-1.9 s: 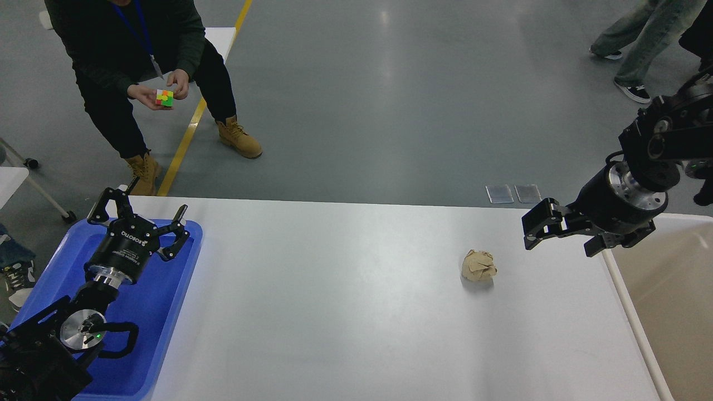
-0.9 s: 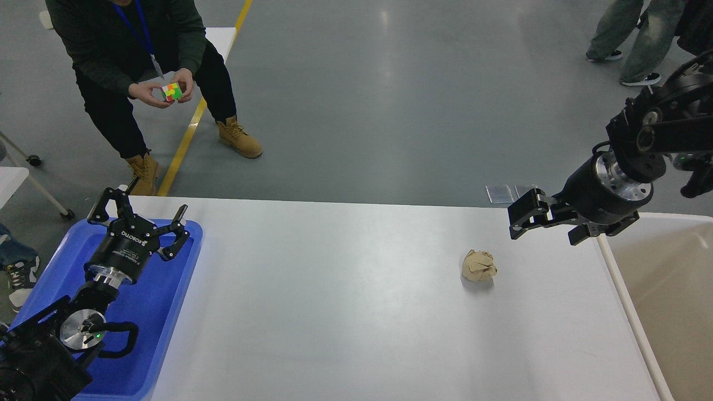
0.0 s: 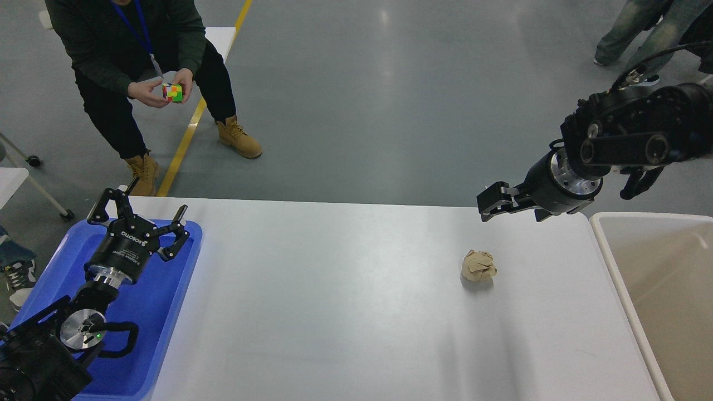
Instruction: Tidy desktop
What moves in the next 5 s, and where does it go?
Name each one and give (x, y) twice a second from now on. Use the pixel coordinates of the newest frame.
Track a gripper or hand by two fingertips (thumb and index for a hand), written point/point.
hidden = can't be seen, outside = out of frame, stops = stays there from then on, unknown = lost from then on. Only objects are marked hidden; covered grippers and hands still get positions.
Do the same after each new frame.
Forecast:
crumpled brown paper ball: (479, 266) (479, 266) (479, 266) (479, 266) (479, 266) (478, 266) (476, 266) (493, 254) (551, 206) (619, 185) (656, 173)
multicoloured puzzle cube: (173, 94) (172, 94) (172, 94) (171, 93) (169, 94) (171, 95) (171, 93) (169, 94) (174, 97) (172, 86) (166, 66)
hand on the left: (162, 80)/(168, 101) (162, 85)/(168, 102) (162, 90)/(168, 102) (162, 88)/(167, 100) (159, 88)/(166, 104) (160, 88)/(167, 104) (160, 87)/(168, 104) (157, 86)/(169, 109) (163, 88)/(167, 100) (161, 80)/(168, 95) (156, 57)/(159, 71)
hand on the right: (175, 82)/(184, 95) (173, 83)/(182, 96) (170, 83)/(181, 97) (170, 83)/(180, 97) (169, 83)/(179, 99) (170, 85)/(181, 98) (169, 83)/(180, 96) (168, 83)/(180, 99) (174, 85)/(184, 99) (172, 77)/(182, 90) (165, 56)/(176, 72)
robot's right gripper: (472, 206)/(520, 207) (442, 202)/(484, 204) (440, 204)/(479, 209) (453, 227)/(491, 227) (453, 239)/(490, 239) (454, 254)/(487, 253) (459, 259)/(462, 258) (472, 247)/(472, 247) (520, 200)/(520, 200) (581, 179)/(581, 179) (606, 168)/(606, 168)

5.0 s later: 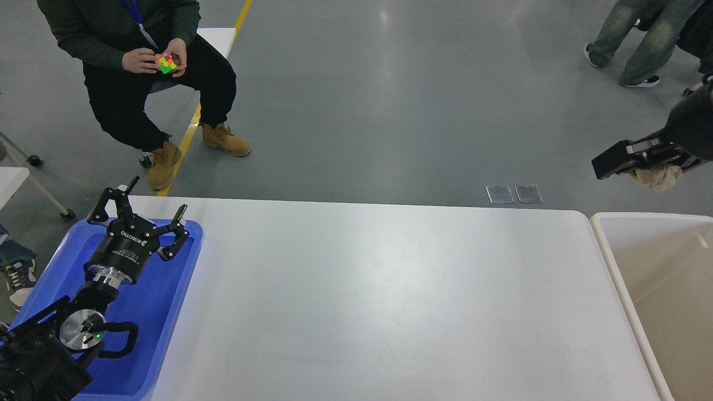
crumpled brown paper ball: (656, 173) hidden hidden hidden (652, 350) hidden hidden hidden hidden hidden hidden
multicoloured puzzle cube: (166, 63) (170, 97) (225, 51) (283, 5) hidden (529, 22) (550, 53) (633, 74) (577, 115) (635, 90) hidden
hand on the left: (155, 55)/(158, 68) (164, 87)/(169, 106) (163, 62)/(164, 79) (151, 38)/(147, 51) (280, 34)/(280, 47) (341, 35)/(337, 45) (428, 78)/(420, 91) (638, 51)/(639, 84) (586, 111)/(570, 123) (639, 92)/(621, 96) outside
hand on the right: (165, 53)/(176, 70) (169, 86)/(180, 98) outside outside outside (525, 18)/(538, 28) (545, 44)/(559, 61) (632, 56)/(641, 90) outside outside outside
robot's right gripper: (604, 168)/(604, 168) (703, 187)/(703, 187) outside outside outside outside outside outside outside outside/(677, 93) (659, 139)/(618, 169)

